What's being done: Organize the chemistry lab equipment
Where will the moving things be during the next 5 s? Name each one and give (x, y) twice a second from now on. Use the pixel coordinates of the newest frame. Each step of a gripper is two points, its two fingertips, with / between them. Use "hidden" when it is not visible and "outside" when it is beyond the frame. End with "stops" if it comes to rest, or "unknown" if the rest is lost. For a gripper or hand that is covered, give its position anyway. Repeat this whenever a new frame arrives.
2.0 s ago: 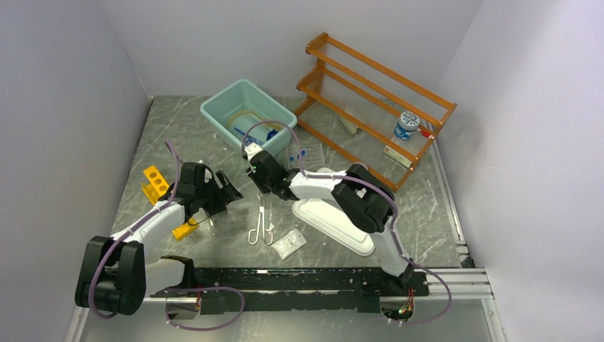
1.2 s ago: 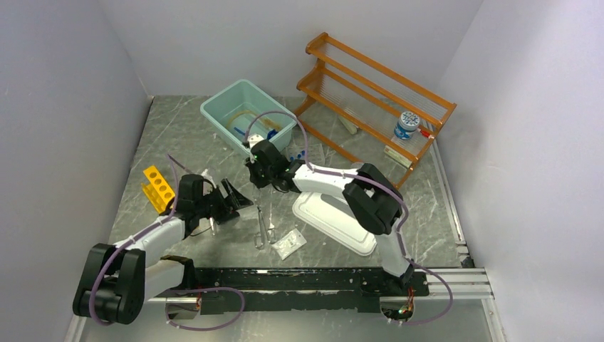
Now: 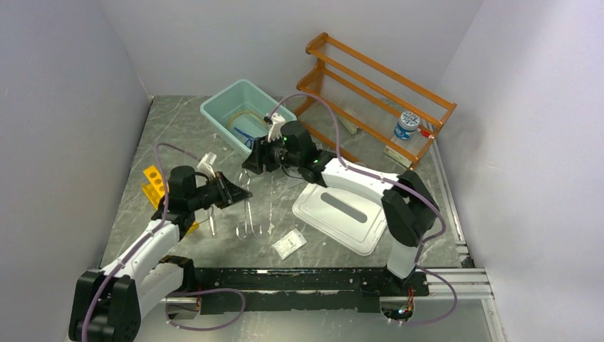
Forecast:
metal crucible tongs: (246, 211) (237, 141) (254, 129) stops
clear plastic funnel: (293, 178) (293, 178) (293, 178) (293, 178) (293, 178) (293, 178) hidden (280, 181) (274, 191) (274, 186) (276, 175)
robot's left gripper: (250, 193)/(251, 193) (237, 129)/(237, 129) (250, 108)/(251, 107) (255, 122)/(256, 121) (253, 122)/(258, 118) (242, 93)/(255, 88) (233, 148)/(250, 146) (243, 187)/(256, 184) (258, 204)/(269, 202) (271, 197)/(274, 197) (274, 190)/(275, 190)
robot's right gripper: (243, 164)/(254, 160) (270, 130)/(285, 125) (282, 150)/(297, 146) (285, 158)/(300, 154) (288, 162)/(303, 159) (294, 174)/(311, 173) (290, 176)/(302, 172) (279, 175)/(279, 175) (272, 187)/(272, 187) (269, 181)/(269, 181) (271, 169)/(280, 162)

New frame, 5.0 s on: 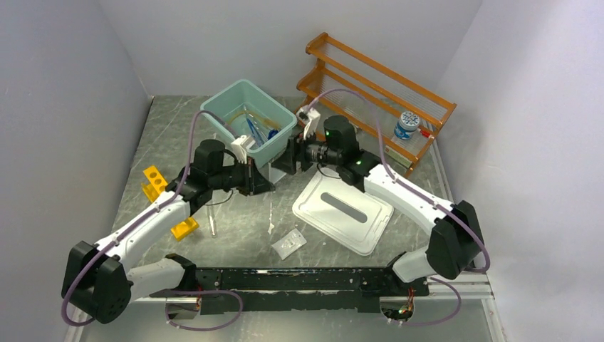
small white plastic packet: (289, 244) (289, 244) (289, 244) (289, 244) (289, 244) (289, 244) (287, 244) (275, 242) (268, 236) stops
clear plastic funnel: (277, 175) (264, 134) hidden (258, 141) stops
robot's left gripper: (274, 187)/(274, 187) (267, 127)/(267, 127) (270, 138)/(271, 138) (271, 133)/(276, 135) (263, 112)/(275, 115) (245, 129)/(256, 131) (244, 173)/(257, 175) (243, 189)/(256, 190) (245, 230)/(260, 226) (258, 238)/(262, 236) (263, 239)/(263, 239)
robot's right gripper: (272, 164)/(283, 157) (300, 139)/(317, 136) (305, 150)/(322, 148) (305, 157)/(323, 155) (301, 165)/(318, 163) (287, 220)/(306, 215) (294, 240)/(314, 240) (284, 237)/(289, 238) (278, 223)/(278, 223) (274, 229)/(283, 228) (268, 234)/(270, 234)

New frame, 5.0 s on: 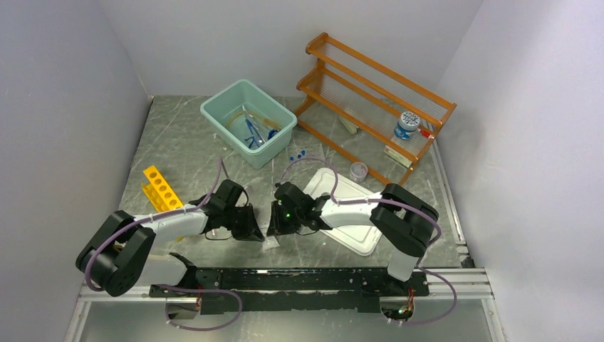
small white plastic packet: (269, 235) (272, 218) (288, 166) (294, 156) (294, 148) (259, 107) (244, 127) (240, 133) stops
robot's left gripper: (263, 239)/(263, 239) (259, 214)/(273, 211) (273, 175)/(287, 177) (288, 171)/(292, 172) (293, 160)/(293, 160) (261, 120)/(261, 120) (254, 129)/(254, 129) (245, 126)/(253, 123) (204, 130)/(227, 127) (198, 198)/(218, 192) (206, 212)/(221, 206)
robot's right gripper: (268, 234)/(271, 234) (273, 211)/(273, 211) (295, 160)/(295, 160) (297, 155)/(297, 155) (297, 150)/(302, 150) (313, 148)/(323, 148) (314, 164)/(324, 165) (313, 164)/(323, 165) (311, 166)/(321, 167) (307, 167)/(317, 169) (302, 171)/(312, 172)

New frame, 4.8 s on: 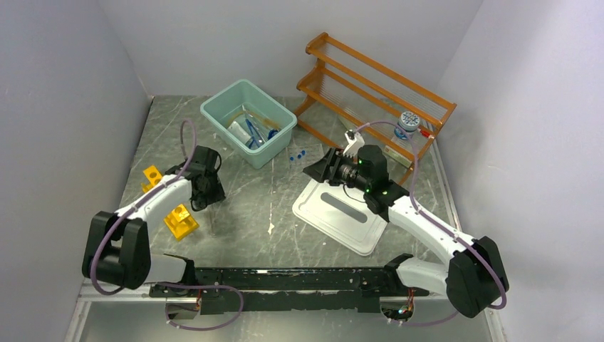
glass test tube: (210, 212) (210, 212) (212, 211) (226, 190) (241, 174) (242, 172) (242, 160) (243, 163) (242, 170) (223, 157) (183, 142)
robot's left gripper: (205, 206)/(220, 200) (209, 213)/(219, 209) (213, 211)/(217, 209) (224, 186)/(228, 185) (241, 171)/(244, 170) (243, 173)/(245, 172) (233, 162)/(248, 158) (238, 165)/(249, 162) (242, 170)/(245, 169) (230, 161)/(234, 161) (168, 139)/(174, 137)
robot's right gripper: (304, 169)/(313, 171) (301, 173)/(310, 174) (300, 174)/(309, 175) (291, 181)/(302, 180) (250, 197)/(262, 194) (236, 193)/(240, 193) (240, 200)/(242, 199) (250, 203)/(252, 200) (254, 204)/(256, 200) (251, 201)/(264, 185) (267, 193)/(285, 181)

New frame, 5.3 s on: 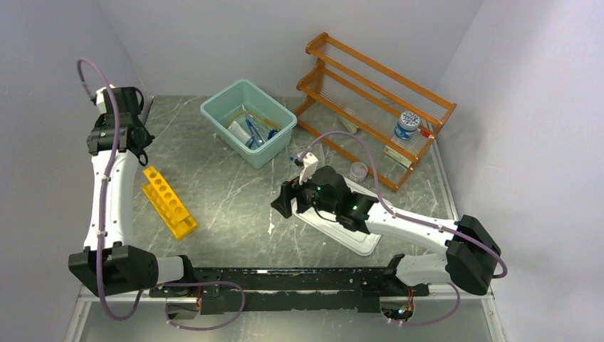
glass test tube: (151, 141) (153, 150) (157, 158) hidden hidden hidden hidden hidden hidden hidden (202, 148)
yellow test tube rack: (170, 202) (169, 199) (171, 196) (176, 195) (178, 194) (181, 191) (190, 185) (193, 183) stops
robot's left gripper: (134, 145)/(139, 142) (138, 158)/(143, 155) (152, 160)/(156, 157) (157, 160)/(161, 157) (161, 159)/(165, 156) (169, 154)/(173, 151) (184, 148)/(188, 147) (190, 147)/(195, 145) (190, 150)/(194, 148) (188, 151)/(195, 147) (181, 139)/(206, 127)
robot's right gripper: (272, 203)/(289, 192) (274, 204)/(290, 194) (275, 203)/(291, 193) (275, 205)/(291, 195) (270, 200)/(286, 191) (267, 191)/(285, 189) (271, 185)/(289, 184) (278, 194)/(295, 190) (281, 195)/(298, 190) (283, 193)/(299, 188) (288, 191)/(305, 187)

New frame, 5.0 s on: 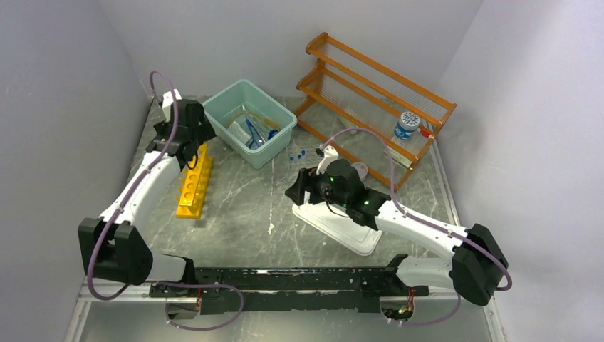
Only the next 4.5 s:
white plastic lid: (342, 211) (342, 211) (342, 211) (341, 212) (340, 213) (335, 217) (334, 229) (316, 226) (301, 222) (293, 216)
robot's left gripper: (181, 142)/(206, 130) (196, 140)/(223, 134) (237, 171)/(252, 171) (248, 178)/(261, 178) (253, 180)/(266, 181) (250, 179)/(264, 180) (247, 180)/(263, 180) (257, 201)/(272, 196) (265, 205)/(270, 201) (266, 188)/(268, 187)
robot's right gripper: (287, 191)/(304, 187) (308, 192)/(329, 189) (320, 211)/(331, 210) (319, 222)/(328, 222) (313, 229)/(322, 226) (302, 227)/(309, 224) (300, 228)/(302, 227) (282, 222)/(284, 221) (267, 215)/(269, 214) (263, 208)/(275, 200)

